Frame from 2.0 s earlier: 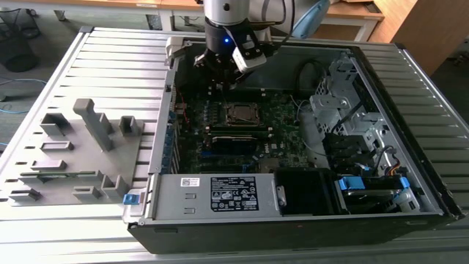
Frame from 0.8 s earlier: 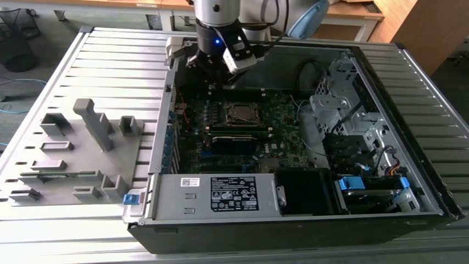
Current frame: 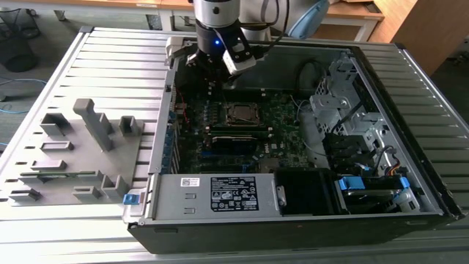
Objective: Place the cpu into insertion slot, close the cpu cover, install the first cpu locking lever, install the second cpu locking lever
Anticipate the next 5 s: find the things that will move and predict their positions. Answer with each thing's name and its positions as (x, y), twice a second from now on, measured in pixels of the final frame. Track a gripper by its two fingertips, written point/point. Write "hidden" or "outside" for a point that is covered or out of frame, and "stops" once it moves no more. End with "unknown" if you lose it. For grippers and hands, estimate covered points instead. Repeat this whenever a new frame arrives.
gripper: (221, 95)/(220, 95) (218, 95)/(218, 95) (215, 95)/(215, 95) (214, 94)/(214, 94) (214, 92)/(214, 92) (214, 90)/(214, 90) (214, 89)/(214, 89) (215, 89)/(214, 89) (215, 88)/(214, 88) (215, 87)/(215, 87) (219, 87)/(219, 87)

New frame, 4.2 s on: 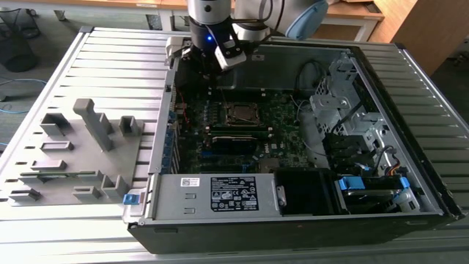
metal CPU locking lever: (223, 94) (224, 94) (225, 93) (227, 93) (233, 95) (239, 97) stops
gripper: (215, 87)/(214, 87) (216, 87)/(216, 87) (222, 87)/(221, 87) (226, 87)/(226, 87) (226, 86)/(226, 86) (226, 86)/(226, 86) (226, 86)/(226, 86) (228, 87)/(228, 87) stops

